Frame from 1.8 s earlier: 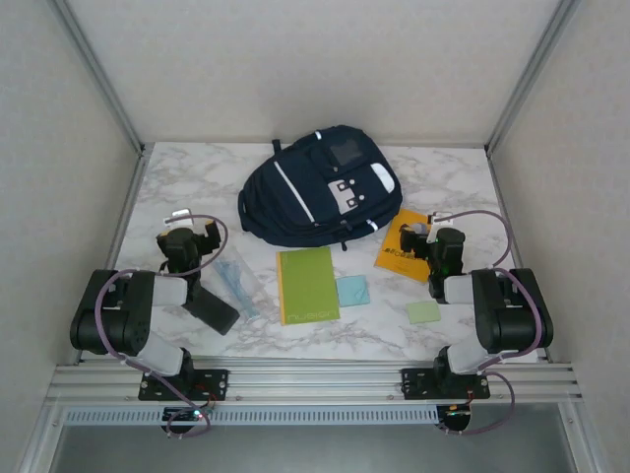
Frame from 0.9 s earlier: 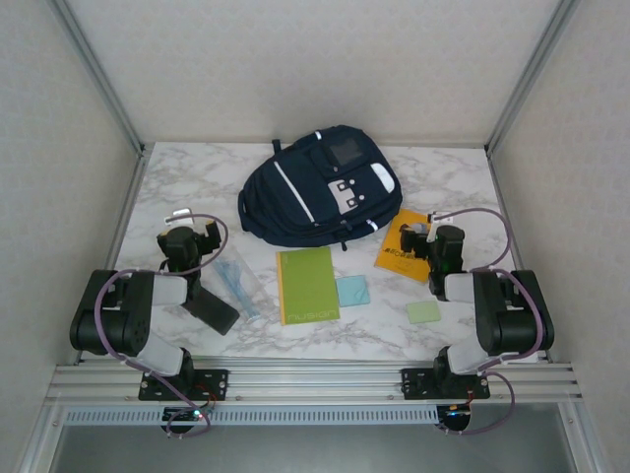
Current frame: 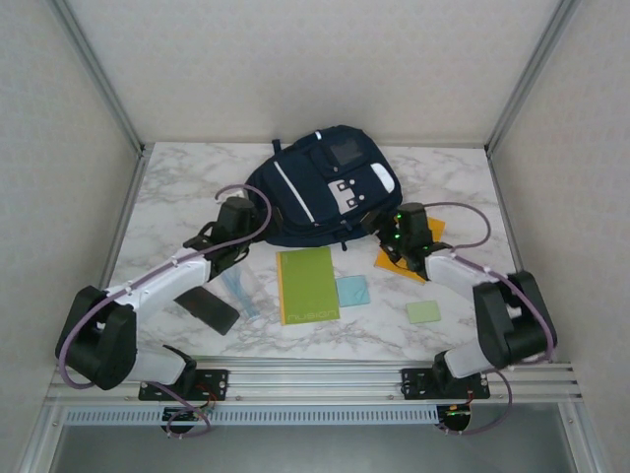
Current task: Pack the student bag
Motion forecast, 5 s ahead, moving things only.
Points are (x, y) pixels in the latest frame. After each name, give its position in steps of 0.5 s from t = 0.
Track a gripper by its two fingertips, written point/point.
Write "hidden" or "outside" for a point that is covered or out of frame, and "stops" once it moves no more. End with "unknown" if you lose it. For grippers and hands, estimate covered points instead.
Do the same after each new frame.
navy blue backpack: (321, 187) (321, 187) (312, 181) (311, 182) (310, 182) (317, 184) (326, 184) (334, 184) (341, 184) (344, 184) (337, 184)
left gripper: (246, 204)/(279, 213) (283, 223)/(295, 231) (312, 239)/(315, 250) (318, 231)/(322, 241) (325, 223)/(329, 231) (293, 232)/(295, 243) (309, 231)/(310, 241) (335, 227)/(335, 237) (339, 230)/(339, 239) (304, 229)/(304, 237) (298, 233)/(298, 241)
right gripper: (366, 218)/(384, 252) (350, 223)/(366, 243) (337, 204)/(348, 219) (337, 204)/(347, 218) (338, 203)/(347, 217) (352, 205)/(361, 218) (358, 201)/(374, 222) (359, 200)/(379, 230) (349, 214)/(362, 240) (348, 216)/(357, 227) (351, 205)/(357, 213)

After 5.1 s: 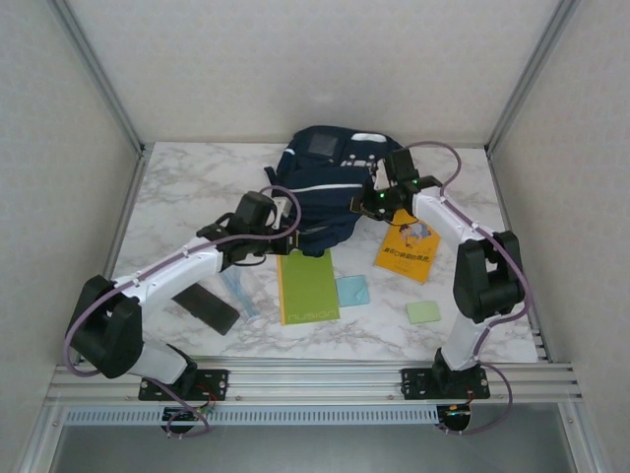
left gripper: (298, 235)/(298, 242) (308, 236)/(308, 243) (316, 233)/(316, 241) (320, 233)/(320, 240) (317, 237)/(317, 245) (318, 236)/(318, 245) (321, 231)/(322, 242) (325, 226)/(326, 239) (335, 229)/(336, 240) (342, 235)/(341, 244) (337, 241)/(336, 248)
right gripper: (352, 202)/(357, 210) (357, 198)/(362, 206) (360, 203)/(382, 224) (342, 214)/(362, 245) (339, 228)/(348, 247) (346, 232)/(352, 243) (354, 229)/(361, 240) (363, 227)/(370, 236) stops

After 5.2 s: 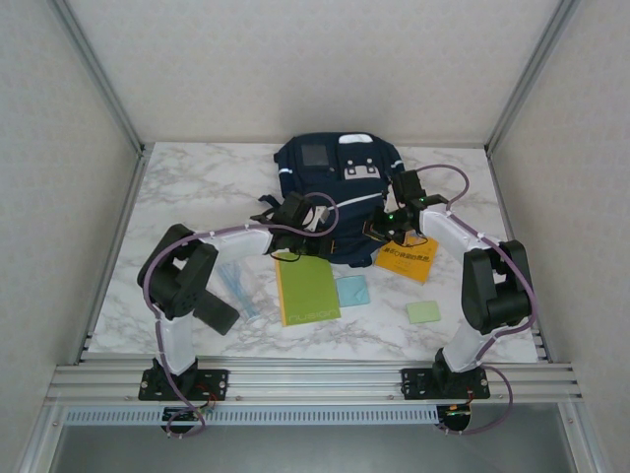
green notebook with yellow spine: (307, 287) (307, 287) (307, 287) (307, 287) (307, 287) (307, 287) (306, 286) (304, 286) (305, 281) (308, 276) (297, 266)
left gripper: (334, 243)/(333, 250) (317, 238)/(317, 245) (289, 221)/(289, 227) (277, 202)/(277, 208) (260, 202)/(264, 213) (268, 230)/(272, 244) (281, 250)/(284, 262) (284, 255)/(288, 266) (290, 254)/(293, 265) (296, 252)/(299, 262) (287, 247)/(290, 256)
right gripper: (365, 226)/(372, 235) (365, 225)/(372, 234) (363, 224)/(370, 232) (359, 219)/(366, 228) (351, 213)/(364, 226) (339, 224)/(348, 238) (329, 242)/(333, 254) (321, 259)/(325, 268) (320, 261)/(323, 270) (321, 260)/(324, 268) (314, 253)/(324, 263)

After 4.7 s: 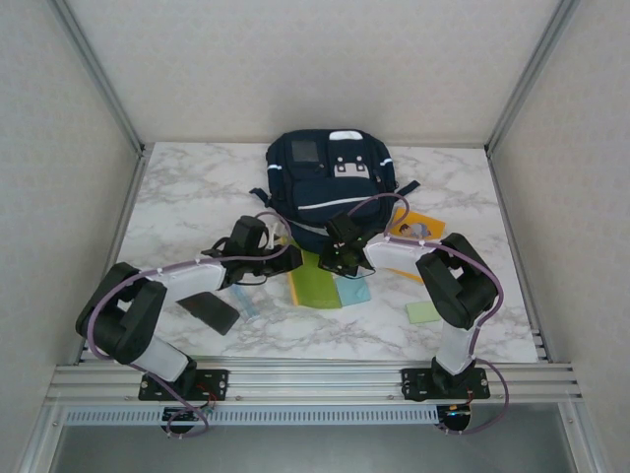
green notebook with yellow spine: (309, 274) (289, 261) (274, 228) (273, 188) (300, 188) (361, 194) (427, 211) (439, 214) (451, 216) (425, 209) (372, 195)
left gripper: (298, 251)/(301, 261) (279, 244)/(283, 253) (265, 219)/(269, 227) (262, 186)/(266, 194) (274, 179)/(279, 189) (305, 173)/(309, 190) (352, 192)/(346, 206) (351, 204)/(345, 214) (350, 216)/(345, 223) (347, 181)/(344, 188) (344, 158)/(342, 167)
right gripper: (321, 259)/(324, 267) (309, 248)/(324, 260) (300, 228)/(326, 248) (297, 205)/(322, 232) (317, 200)/(331, 222) (377, 205)/(381, 214) (433, 221)/(436, 230) (442, 225)/(446, 233) (452, 229)/(456, 236) (430, 221)/(434, 230) (378, 205)/(382, 214)

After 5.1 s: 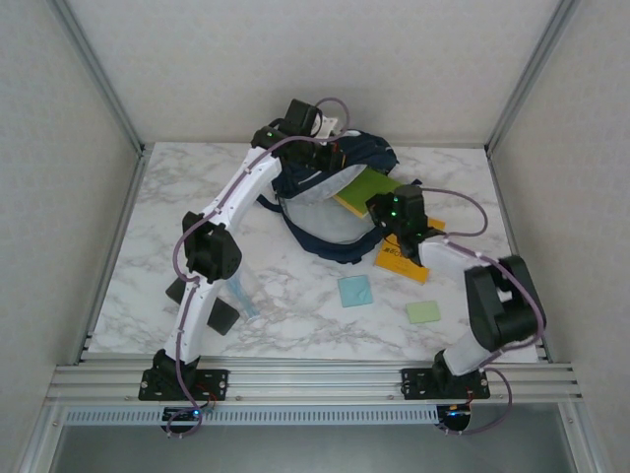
navy blue backpack: (333, 192) (333, 192) (330, 192) (320, 191) (311, 191) (305, 190) stops
green notebook with yellow spine: (368, 192) (352, 186) (341, 190) hidden hidden hidden hidden hidden hidden hidden hidden
orange picture book: (409, 245) (409, 245) (409, 245) (409, 245) (408, 245) (406, 242) (402, 236) (399, 232) (397, 210) (382, 195) (374, 196)
left gripper: (344, 158)/(342, 167) (342, 155)/(340, 164) (332, 155)/(330, 164) (343, 176)/(340, 188) (354, 198)/(351, 212) (363, 216)/(360, 230) (369, 227)/(368, 239) (376, 236)/(376, 246) (357, 187)/(348, 211) (357, 175)/(345, 203) (354, 186)/(347, 200)
right gripper: (369, 201)/(373, 210) (339, 192)/(343, 203) (342, 198)/(357, 229) (365, 213)/(384, 240) (389, 228)/(410, 252) (404, 237)/(424, 256) (406, 236)/(418, 249) (408, 234)/(413, 243) (408, 211)/(413, 220) (398, 199)/(402, 207) (392, 200)/(396, 208)

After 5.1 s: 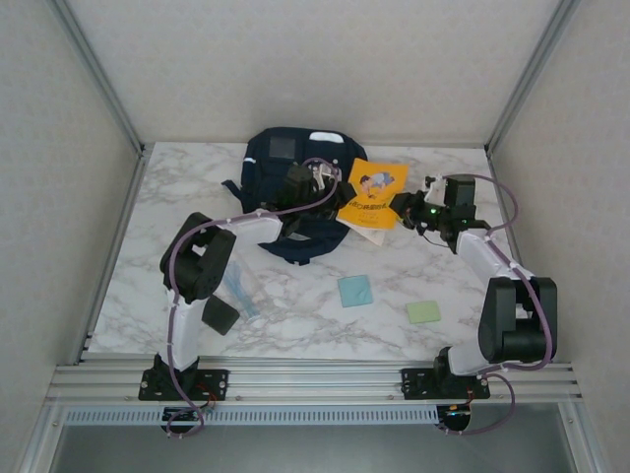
navy blue backpack: (305, 190) (305, 190) (305, 190) (305, 190) (305, 190) (306, 190) (306, 191) (307, 191) (312, 192) (327, 195) (333, 196)
green notebook with yellow spine: hidden hidden hidden hidden hidden hidden hidden hidden (319, 187) (331, 193) (334, 196)
orange picture book: (373, 197) (333, 177) (330, 174) (336, 172) (378, 175) (395, 181) (405, 189) (415, 197) (414, 201) (363, 197) (352, 183)
left gripper: (352, 188)/(348, 199) (319, 172)/(319, 181) (316, 174)/(316, 183) (315, 174)/(314, 185) (317, 171)/(319, 190) (316, 184)/(315, 202) (313, 200)/(309, 215) (311, 216)/(303, 229) (324, 172)/(320, 183) (351, 159)/(348, 169) (360, 156)/(358, 166)
right gripper: (391, 201)/(396, 209) (369, 202)/(387, 236) (352, 196)/(361, 221) (346, 191)/(348, 208) (384, 192)/(388, 202) (400, 198)/(404, 207) (410, 206)/(415, 214) (420, 213)/(425, 221) (421, 219)/(426, 227) (375, 209)/(380, 218) (346, 195)/(350, 206)

